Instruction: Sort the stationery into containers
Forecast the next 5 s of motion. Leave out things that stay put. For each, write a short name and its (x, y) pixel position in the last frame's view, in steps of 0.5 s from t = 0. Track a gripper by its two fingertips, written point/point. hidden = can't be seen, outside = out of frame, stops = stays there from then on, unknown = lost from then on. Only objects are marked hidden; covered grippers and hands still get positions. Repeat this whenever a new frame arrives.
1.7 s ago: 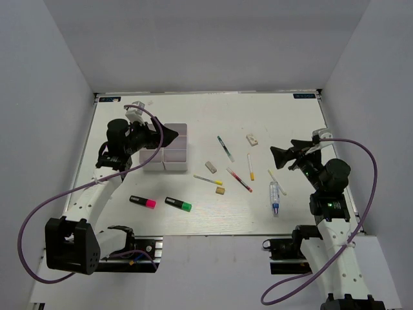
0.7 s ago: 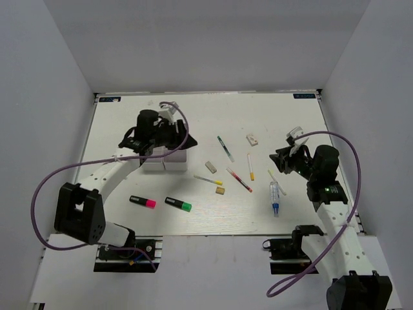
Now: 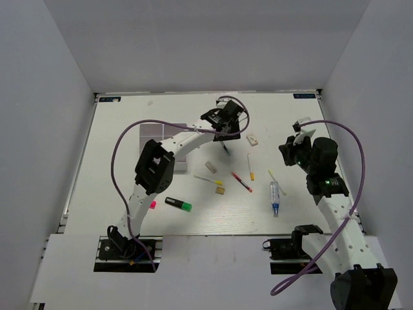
green pen: (226, 149) (226, 149) (226, 149) (225, 150) (220, 149) (216, 145) (203, 133) (183, 121) (177, 119) (175, 118) (174, 117)
robot's left gripper: (221, 138)/(234, 136) (218, 145)/(228, 143) (220, 145)/(228, 143) (219, 145)/(224, 145) (215, 148)/(216, 148) (215, 151)/(216, 151) (207, 124)/(208, 125) (181, 113)/(183, 113) (175, 116)/(177, 116) stops

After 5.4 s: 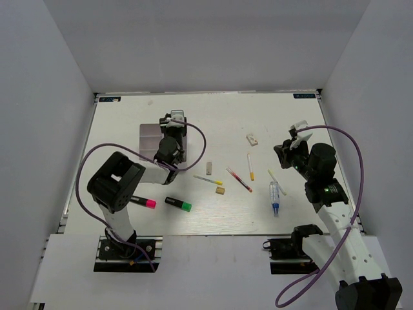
red pen: (239, 180) (239, 180) (239, 180) (239, 180) (239, 180) (239, 180) (226, 160) (197, 125) (181, 122) (177, 127) (174, 132)
robot's left gripper: (168, 113)/(179, 113) (188, 104)/(190, 104) (180, 160)/(197, 166) (171, 161)/(189, 160) (169, 159)/(186, 157) (168, 159)/(186, 157) (163, 159)/(182, 157) (150, 155)/(169, 153) (144, 154)/(163, 152) stops
robot's right gripper: (275, 147)/(275, 146) (267, 151)/(273, 148) (248, 154)/(256, 148) (231, 169)/(235, 163) (230, 176)/(234, 169) (230, 174)/(230, 174) (215, 150)/(215, 150) (187, 120)/(187, 120) (168, 118)/(168, 117) (157, 120)/(157, 119) (158, 129)/(159, 121)

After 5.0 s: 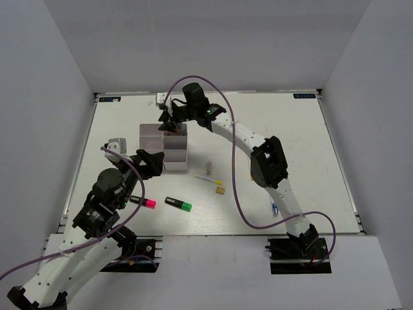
black highlighter with pink cap: (143, 201) (143, 201) (143, 201) (143, 201) (143, 201) (143, 201) (143, 201) (144, 198) (150, 181) (153, 157) (151, 132)
robot's left gripper: (142, 154)/(162, 152) (150, 160)/(170, 155) (148, 181)/(165, 166) (138, 198)/(153, 182) (139, 201)/(148, 188) (136, 206)/(143, 192) (136, 203)/(142, 193) (137, 199)/(141, 193) (144, 177)/(148, 173) (147, 150)/(152, 147) (145, 125)/(150, 122)
robot's right gripper: (158, 129)/(158, 121) (173, 122)/(175, 115) (228, 118)/(229, 117) (241, 131)/(244, 128) (250, 133)/(253, 130) (254, 133)/(258, 131) (256, 134)/(260, 132) (257, 134)/(260, 132) (255, 136)/(260, 133) stops

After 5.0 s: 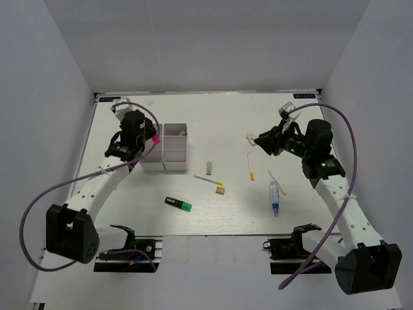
robot's left gripper: (145, 127)/(150, 123) (140, 117)/(144, 112) (141, 121)/(145, 116) (141, 121)/(145, 117) (142, 122)/(146, 117) (142, 126)/(148, 121) (141, 123)/(152, 114) (146, 118)/(165, 112) (108, 141)/(127, 133) (107, 144)/(126, 136) (106, 145)/(125, 136)
robot's right gripper: (255, 139)/(259, 135) (254, 140)/(258, 137) (253, 141)/(257, 137) (253, 141)/(257, 138) (253, 141)/(257, 138) (252, 142)/(256, 138) (250, 146)/(257, 138) (211, 180)/(214, 165) (173, 195)/(176, 181) (171, 200)/(174, 187) (171, 208)/(174, 196)

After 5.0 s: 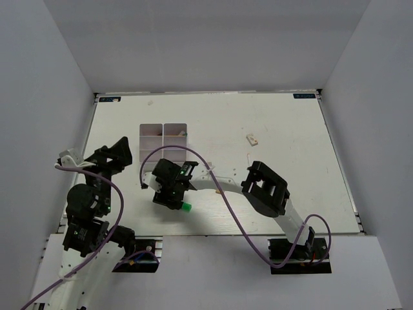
black highlighter with green cap: (178, 204) (179, 203) (176, 182) (166, 139) (152, 133) (151, 132) (151, 133) (150, 133) hidden (150, 134) (150, 134)
robot's left gripper: (106, 145)/(125, 136) (106, 146)/(125, 137) (103, 148)/(122, 141) (98, 151)/(117, 146) (100, 151)/(119, 147) (101, 151)/(121, 148) (102, 151)/(121, 148) (119, 147)/(139, 148) (161, 144)/(175, 146) (201, 155)/(216, 154) (203, 177)/(218, 172)
robot's right gripper: (171, 208)/(174, 196) (172, 204)/(173, 199) (165, 189)/(167, 184) (157, 137)/(159, 131) (141, 132)/(142, 126) (142, 126)/(143, 121) (141, 130)/(143, 119) (149, 127)/(152, 117) (216, 143)/(228, 126) (260, 133)/(263, 131) (267, 141)/(270, 140)

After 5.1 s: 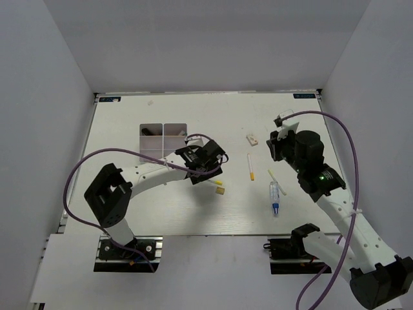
grey pen with yellow cap: (208, 180) (208, 180) (208, 180) (208, 181) (208, 182) (213, 180) (202, 157) (176, 134) hidden hidden hidden
robot's left gripper: (201, 179)/(217, 173) (204, 183)/(214, 177) (207, 182)/(216, 177) (207, 183)/(216, 178) (204, 189)/(207, 188) (213, 186)/(215, 186) (195, 153)/(198, 154) (179, 139)/(182, 139) (151, 137)/(153, 136) (149, 139)/(151, 138) (148, 140)/(154, 136)

